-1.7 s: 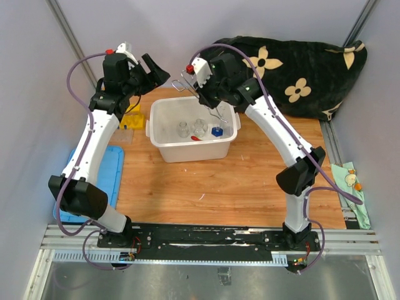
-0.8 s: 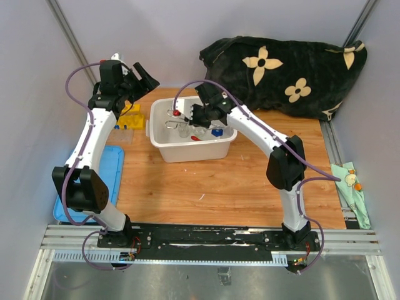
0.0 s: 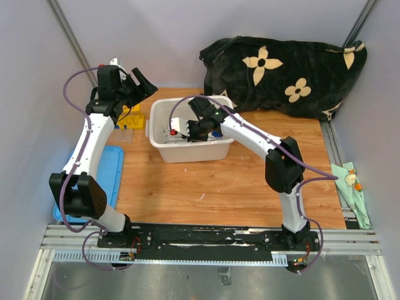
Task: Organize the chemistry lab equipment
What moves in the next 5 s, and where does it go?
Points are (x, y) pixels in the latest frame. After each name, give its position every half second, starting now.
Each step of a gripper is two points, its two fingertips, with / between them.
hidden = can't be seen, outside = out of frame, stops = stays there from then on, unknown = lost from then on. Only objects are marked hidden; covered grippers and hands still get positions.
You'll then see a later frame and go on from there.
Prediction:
robot's left gripper: (143, 97)/(156, 88) (142, 97)/(155, 89) (143, 99)/(156, 90) (141, 99)/(154, 90) (141, 103)/(153, 94) (138, 104)/(151, 95) stops
robot's right gripper: (192, 141)/(192, 140) (199, 135)/(199, 134) (199, 136)/(199, 135) (200, 137)/(200, 137) (199, 139)/(199, 138) (198, 140)/(198, 140) (198, 140)/(198, 139) (198, 142)/(198, 142) (198, 143)/(198, 141) (199, 143)/(199, 140) (197, 138)/(197, 134)

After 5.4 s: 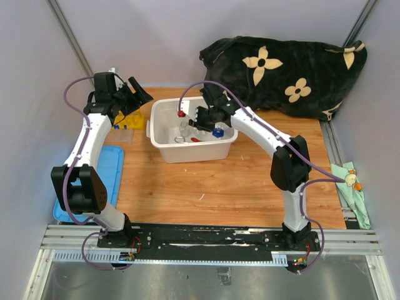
blue plastic lid: (89, 184) (89, 184) (89, 184) (89, 184) (89, 184) (89, 184) (89, 184) (89, 189) (93, 179) (100, 166) (101, 139)
robot's left gripper: (139, 106)/(151, 98) (138, 101)/(148, 93) (119, 116)/(130, 109) (121, 157)/(132, 151) (117, 169)/(126, 166) (117, 172)/(124, 169) (119, 172)/(121, 171) (120, 173)/(120, 173) (114, 157)/(114, 157) (108, 139)/(108, 139) (101, 110)/(101, 110)
robot's right gripper: (198, 130)/(198, 126) (213, 89)/(215, 84) (237, 91)/(242, 87) (242, 98)/(247, 96) (241, 107)/(246, 105) (240, 110)/(245, 107) (240, 110)/(245, 108) (240, 110)/(245, 108) (240, 110)/(244, 108) (238, 111)/(242, 109) (224, 110)/(231, 106)

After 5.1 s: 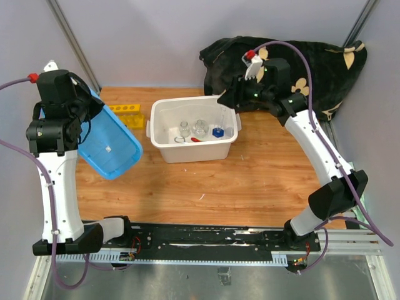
blue plastic lid: (101, 133) (112, 103) (136, 63) (149, 59) (151, 53) (156, 48) (159, 51) (162, 48) (164, 50) (166, 52) (168, 52)
robot's left gripper: (99, 100)/(99, 100) (111, 75)/(111, 75) (136, 37)/(136, 37) (151, 33)/(151, 33) (154, 27)/(154, 27) (158, 22)/(158, 22) (160, 26)/(160, 26) (168, 26)/(168, 26) (171, 32)/(171, 32) stops
robot's right gripper: (218, 100)/(226, 98) (213, 81)/(211, 89) (213, 80)/(210, 88) (199, 97)/(196, 106) (201, 87)/(192, 96) (195, 90)/(186, 100) (196, 92)/(186, 103) (198, 94)/(187, 105) (199, 93)/(187, 104) (203, 99)/(193, 111) (208, 96)/(208, 104)

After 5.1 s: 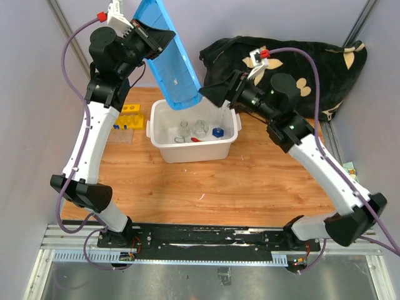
blue plastic lid: (168, 52) (172, 58) (176, 58) (182, 60) (182, 57) (182, 56) (186, 57) (193, 61) (194, 70) (193, 85) (192, 97)
robot's left gripper: (174, 32)/(174, 32) (177, 37)/(177, 37) (180, 39)/(180, 39) (186, 39)/(186, 39) (189, 37)/(189, 37) (190, 38)/(190, 38) (193, 38)/(193, 38) (195, 40)/(196, 40) (171, 54)/(184, 44) (153, 91)/(167, 81) (132, 109)/(147, 99)
robot's right gripper: (200, 90)/(211, 89) (217, 127)/(231, 112) (210, 114)/(224, 99) (194, 109)/(207, 95) (193, 108)/(206, 95) (202, 99)/(218, 86) (197, 101)/(211, 90) (211, 91)/(214, 89) (219, 99)/(222, 96) (223, 108)/(225, 104) (223, 107)/(225, 103)

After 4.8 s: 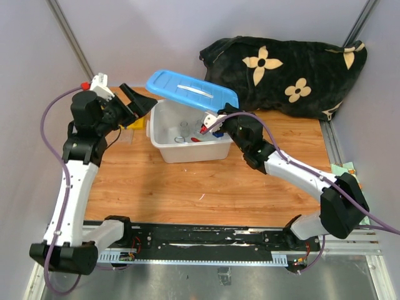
blue plastic lid: (192, 91) (192, 109) (188, 115) (189, 116) (188, 110) (190, 104) (189, 95) (188, 100) (187, 105) (190, 111) (192, 113)
robot's left gripper: (141, 109)/(155, 100) (135, 105)/(147, 93) (148, 117)/(150, 104) (153, 114)/(153, 107) (152, 106)/(152, 104) (153, 108)/(153, 105) (148, 94)/(147, 92) (145, 94)/(144, 92) (147, 100)/(146, 98) (155, 108)/(154, 106) (155, 110)/(154, 108)
robot's right gripper: (223, 107)/(225, 104) (222, 121)/(223, 118) (220, 123)/(221, 120) (220, 123)/(221, 120) (220, 124)/(221, 121) (229, 105)/(240, 93) (238, 109)/(250, 97) (241, 108)/(254, 96) (273, 77)/(293, 74) (266, 86)/(284, 84) (262, 88)/(280, 85)

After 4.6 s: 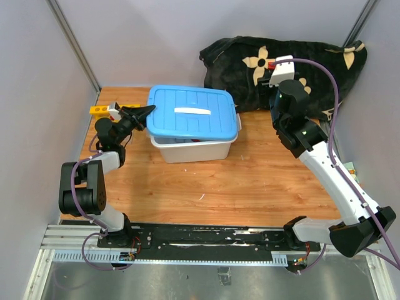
robot's left gripper: (155, 108)/(154, 106) (156, 111)/(155, 109) (156, 112)/(155, 110) (157, 114)/(156, 112) (157, 118)/(154, 110) (154, 112)/(153, 103) (148, 116)/(150, 107) (140, 114)/(144, 105) (156, 102)/(160, 96) (161, 108)/(162, 107) (161, 110)/(162, 110)
robot's right gripper: (266, 87)/(284, 84) (258, 89)/(273, 87) (234, 105)/(234, 105) (225, 114)/(225, 114) (224, 116)/(224, 116) (222, 118)/(222, 118) (221, 119)/(221, 119) (219, 125)/(219, 125) stops

